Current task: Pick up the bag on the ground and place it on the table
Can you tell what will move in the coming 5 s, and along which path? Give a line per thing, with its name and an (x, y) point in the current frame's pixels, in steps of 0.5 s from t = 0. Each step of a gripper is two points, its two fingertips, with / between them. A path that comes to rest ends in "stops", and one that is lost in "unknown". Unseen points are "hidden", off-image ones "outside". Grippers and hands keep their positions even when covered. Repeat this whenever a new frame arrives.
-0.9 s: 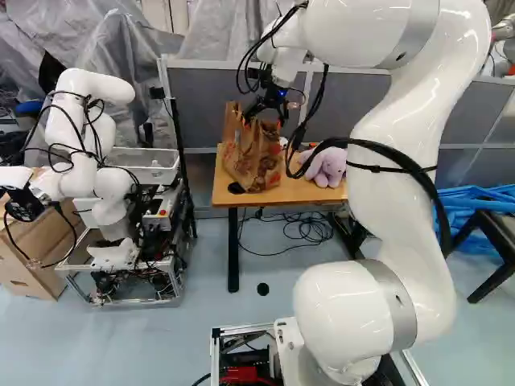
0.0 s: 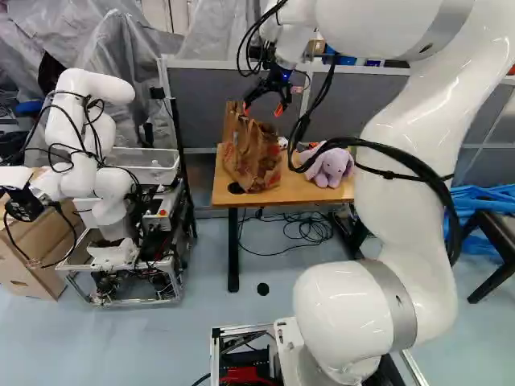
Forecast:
robot's right gripper: (246, 118)/(275, 120) (247, 109)/(276, 111) (247, 100)/(277, 102) (247, 100)/(277, 102) (247, 100)/(277, 102) (247, 100)/(277, 102) (248, 102)/(277, 104) (250, 107)/(279, 108) (253, 115)/(283, 115) (257, 126)/(287, 125) (261, 139)/(292, 138)

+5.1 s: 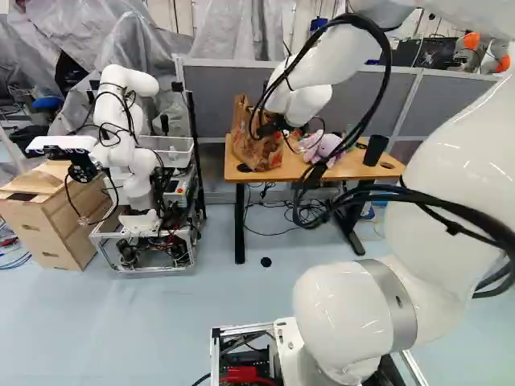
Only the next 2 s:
robot's right gripper: (262, 142)/(293, 140) (265, 154)/(297, 153) (266, 164)/(299, 163) (266, 172)/(300, 171) (266, 176)/(300, 176)

